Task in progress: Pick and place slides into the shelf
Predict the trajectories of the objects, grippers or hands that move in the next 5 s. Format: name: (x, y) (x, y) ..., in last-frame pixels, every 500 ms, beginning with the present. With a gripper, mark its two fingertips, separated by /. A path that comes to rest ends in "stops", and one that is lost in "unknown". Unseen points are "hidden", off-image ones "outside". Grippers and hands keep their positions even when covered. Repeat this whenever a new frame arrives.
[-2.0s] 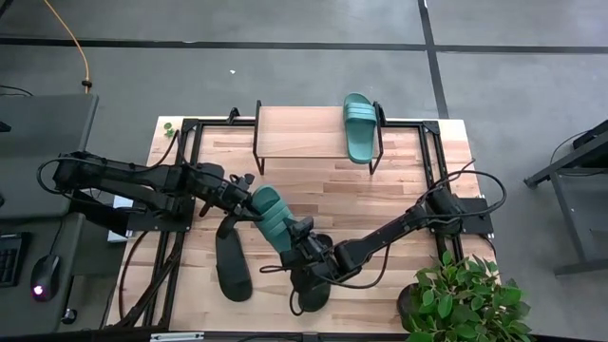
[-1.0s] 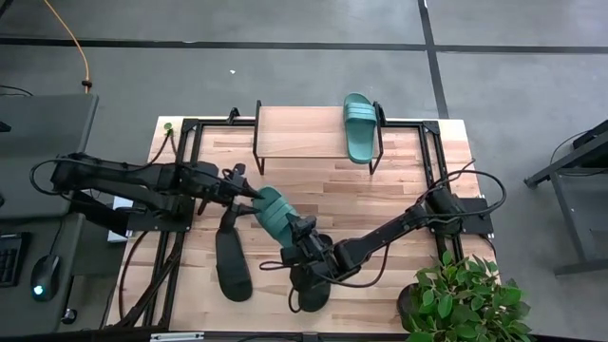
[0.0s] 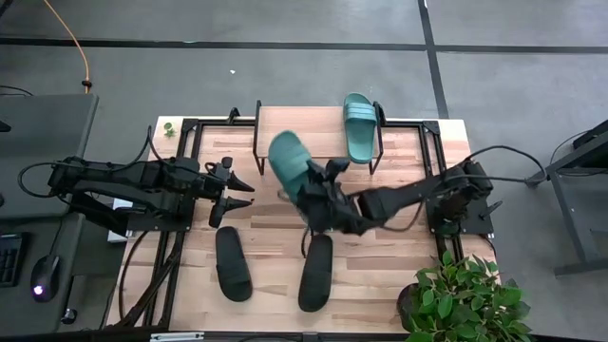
teal slide sandal: (295, 171) (303, 144) (310, 130) (318, 125) (325, 121) (333, 121) (333, 123) stops
robot's right gripper: (307, 162)/(307, 162) (312, 127)/(312, 127) (327, 109)/(327, 109) (335, 101)/(335, 101) (334, 105)/(334, 105) (344, 108)/(344, 108) (343, 111)/(343, 111) (344, 116)/(344, 115) (343, 117)/(348, 109) (332, 124)/(338, 115) (304, 153)/(308, 142)

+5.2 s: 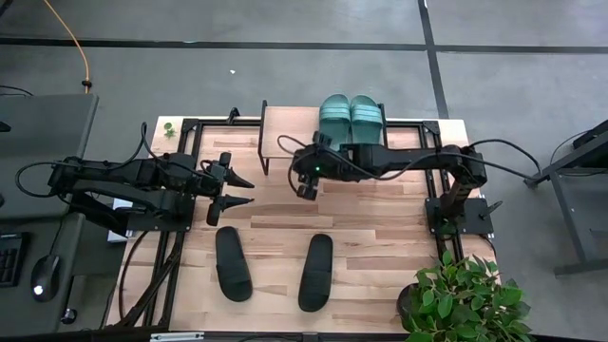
robot's left gripper: (254, 188)/(252, 200) (251, 198)/(248, 210) (249, 208)/(246, 219) (245, 226)/(239, 237) (244, 235)/(238, 247) (251, 241)/(245, 252) (253, 240)/(247, 252) (258, 236)/(253, 248) stops
robot's right gripper: (294, 169)/(298, 158) (288, 198)/(289, 187) (288, 215)/(289, 204) (287, 244)/(286, 232) (290, 253)/(288, 240) (302, 264)/(301, 252) (305, 266)/(304, 255) (314, 265)/(314, 255) (315, 271)/(314, 261) (314, 278)/(313, 268) (315, 280)/(313, 270)

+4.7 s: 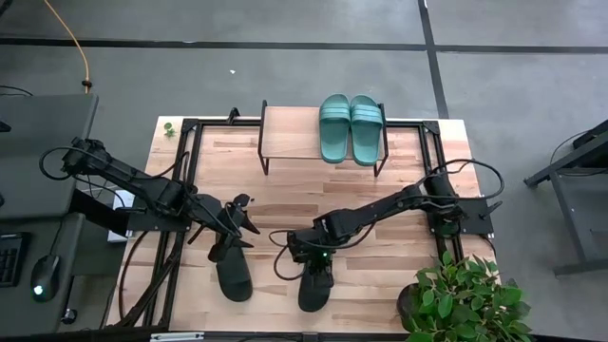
black slide sandal: (316, 273) (316, 273) (316, 273) (316, 273) (313, 263) (305, 238) (297, 220) (289, 208) (289, 204) (284, 205) (282, 205)
robot's left gripper: (259, 235)/(254, 247) (259, 235)/(254, 247) (259, 235)/(254, 247) (259, 235)/(254, 247) (265, 239)/(260, 251) (267, 232)/(264, 245) (259, 220)/(257, 232) (260, 213)/(260, 223) (255, 209)/(257, 217) (254, 219)/(257, 225) (254, 219)/(257, 223)
robot's right gripper: (314, 279)/(313, 269) (315, 284)/(314, 274) (313, 286)/(312, 278) (313, 283)/(313, 283) (310, 275)/(310, 275) (302, 251)/(302, 251) (294, 233)/(294, 233) (286, 216)/(286, 216) (288, 211)/(288, 211) (283, 208)/(283, 208) (281, 207)/(281, 207)

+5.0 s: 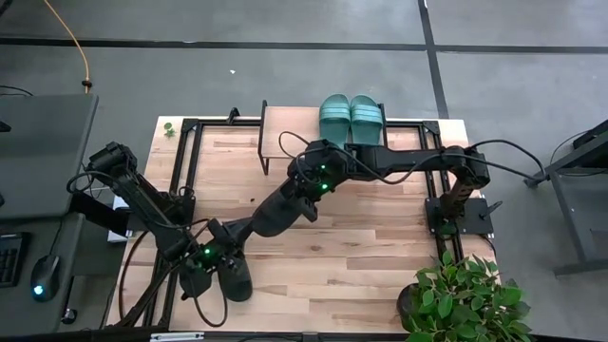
black slide sandal: (282, 205) (279, 203) (275, 201) (275, 202) (274, 201) (271, 194) (276, 177) (284, 163) (290, 149) (294, 138) (298, 133)
robot's left gripper: (254, 219)/(257, 223) (259, 225)/(261, 230) (258, 224)/(260, 228) (260, 227)/(260, 228) (259, 226)/(259, 227) (258, 224)/(258, 225) (263, 212)/(263, 213) (274, 193)/(274, 194) (281, 175)/(281, 176) (288, 157)/(288, 158) (292, 151)/(292, 153)
robot's right gripper: (281, 207)/(281, 207) (274, 204)/(274, 204) (273, 203)/(273, 203) (273, 206)/(273, 206) (273, 207)/(273, 205) (271, 204)/(272, 193) (275, 183)/(277, 169) (292, 203)/(294, 187) (298, 216)/(300, 199) stops

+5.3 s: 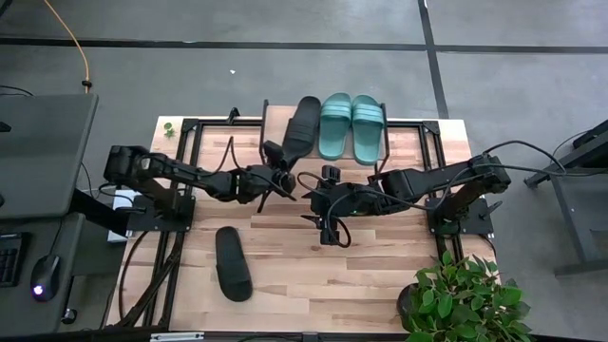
teal slide sandal: (334, 126) (343, 130) (344, 131) stops
black slide sandal: (301, 131) (309, 138) (311, 140) (312, 142) (315, 145) (317, 149) (316, 140) stops
robot's left gripper: (298, 155)/(298, 156) (310, 160)/(310, 161) (305, 154)/(305, 155) (312, 162)/(312, 163) (315, 169)/(315, 170) (319, 172)/(320, 179) (318, 160)/(318, 171) (322, 171)/(322, 183) (308, 160)/(310, 170) (284, 150)/(287, 162) (265, 177)/(266, 191)
robot's right gripper: (302, 216)/(302, 199) (302, 216)/(302, 199) (302, 220)/(303, 203) (302, 220)/(303, 203) (302, 220)/(303, 203) (302, 220)/(303, 203) (302, 221)/(303, 204) (302, 222)/(303, 205) (303, 222)/(303, 205) (302, 222)/(302, 205) (296, 233)/(296, 217)

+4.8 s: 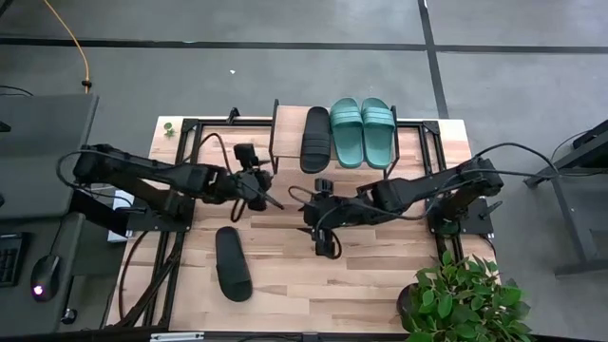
black slide sandal: (233, 264) (233, 264) (233, 264) (233, 264) (233, 264) (233, 264) (233, 264) (233, 264) (232, 264) (238, 264) (245, 264)
robot's left gripper: (270, 162)/(272, 175) (250, 194)/(250, 209) (239, 207)/(239, 222) (233, 214)/(234, 228) (231, 241)/(229, 254) (232, 250)/(230, 262) (233, 256)/(230, 268) (234, 263)/(231, 274) (229, 272)/(228, 275) (232, 276)/(232, 277) (243, 277)/(242, 278)
robot's right gripper: (299, 228)/(299, 212) (295, 242)/(294, 225) (291, 265)/(288, 248) (288, 267)/(285, 250) (286, 267)/(284, 250) (286, 267)/(283, 250) (281, 269)/(279, 252) stops

